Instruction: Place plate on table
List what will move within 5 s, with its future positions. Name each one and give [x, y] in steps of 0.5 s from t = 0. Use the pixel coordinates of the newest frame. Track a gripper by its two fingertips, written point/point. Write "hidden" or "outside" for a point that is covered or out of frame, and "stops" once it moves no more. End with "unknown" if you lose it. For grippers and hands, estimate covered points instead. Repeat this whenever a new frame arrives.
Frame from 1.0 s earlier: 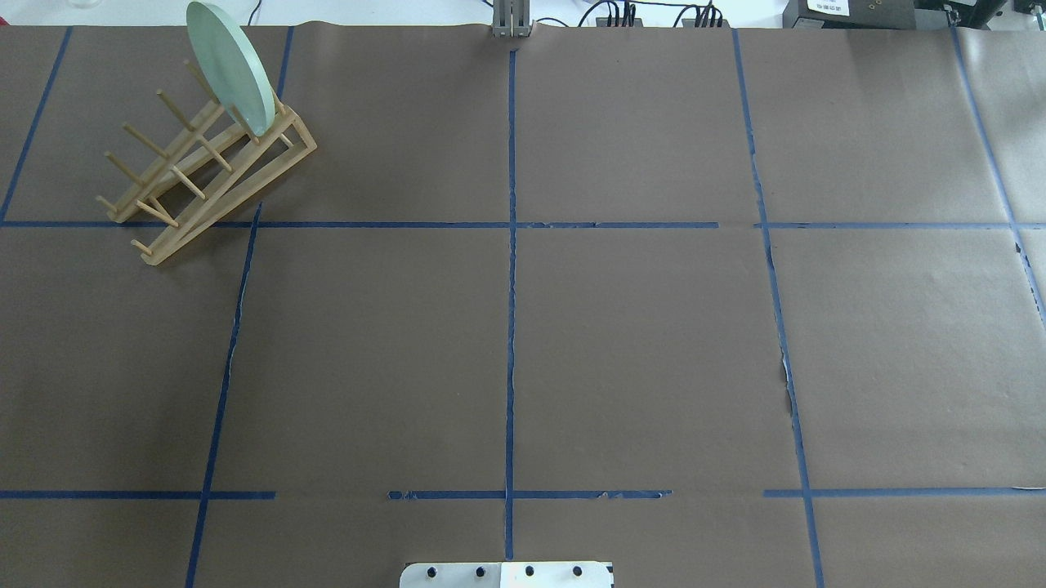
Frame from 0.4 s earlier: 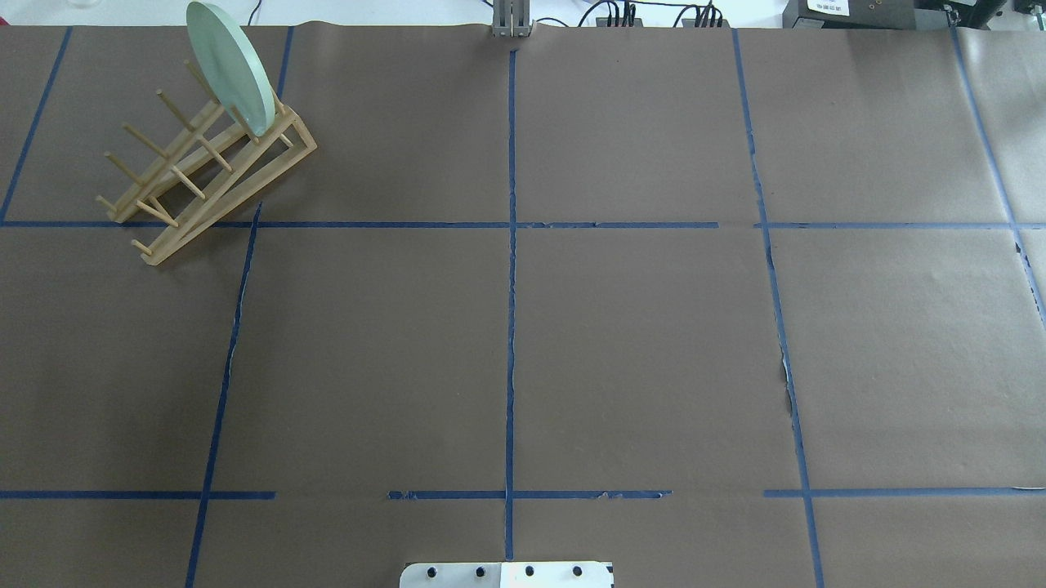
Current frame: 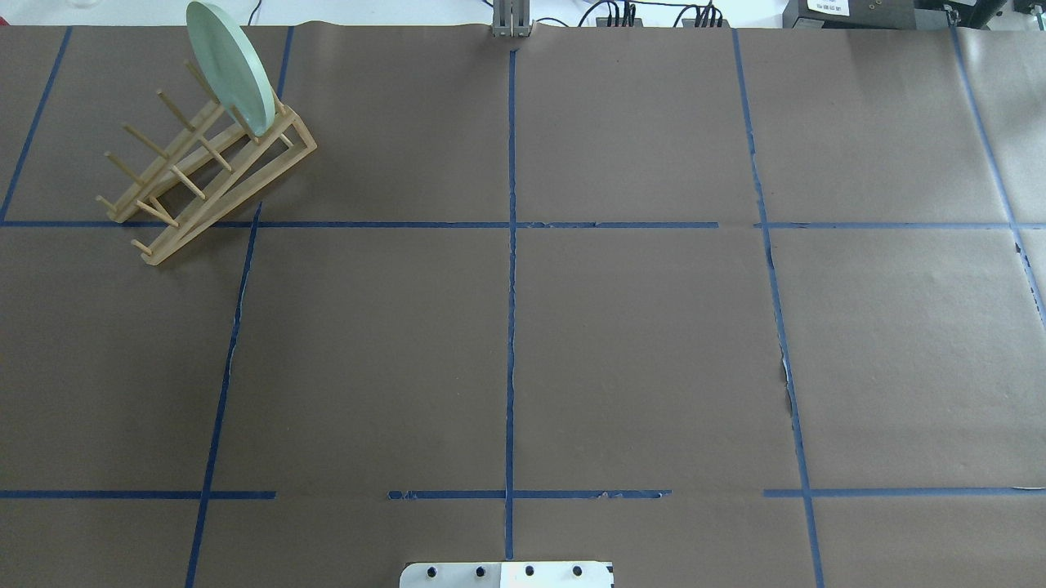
pale green plate: [230, 67] [230, 67] [230, 67] [230, 67] [230, 67] [230, 67] [230, 65] [227, 32] [230, 4] [312, 101] [349, 242]
robot's left gripper: outside outside outside [129, 21]/outside [177, 47]/outside [204, 36]/outside [223, 27]/[229, 5] outside outside [328, 38]/[329, 36] [386, 210]/[387, 209]

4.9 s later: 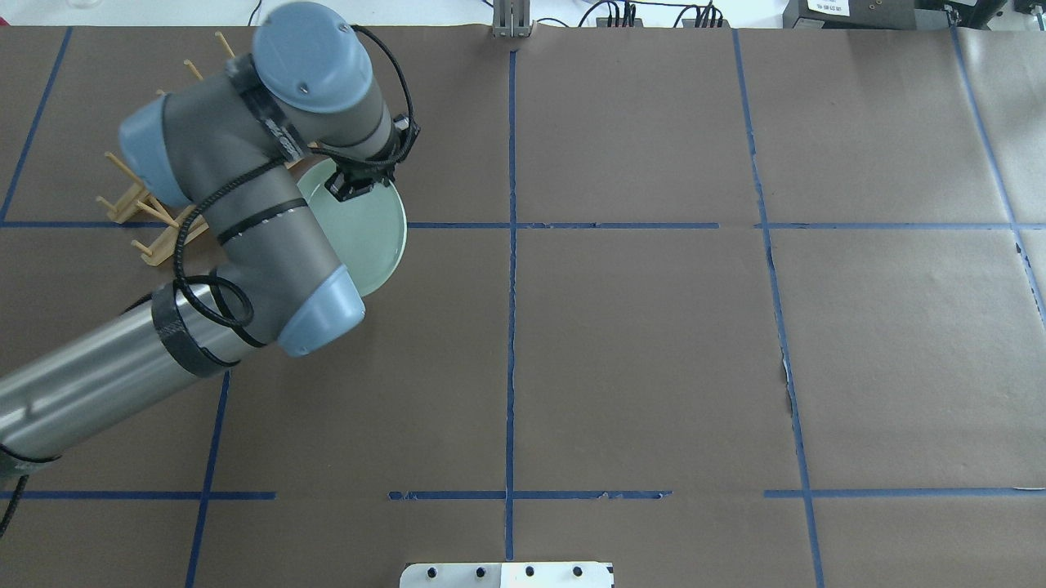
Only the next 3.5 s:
pale green plate: [348, 229] [355, 299] [357, 331] stops
robot's left gripper: [384, 182]/[385, 181] [392, 284]/[396, 282] [310, 180]/[366, 157] [29, 38]/[111, 36] outside outside outside outside

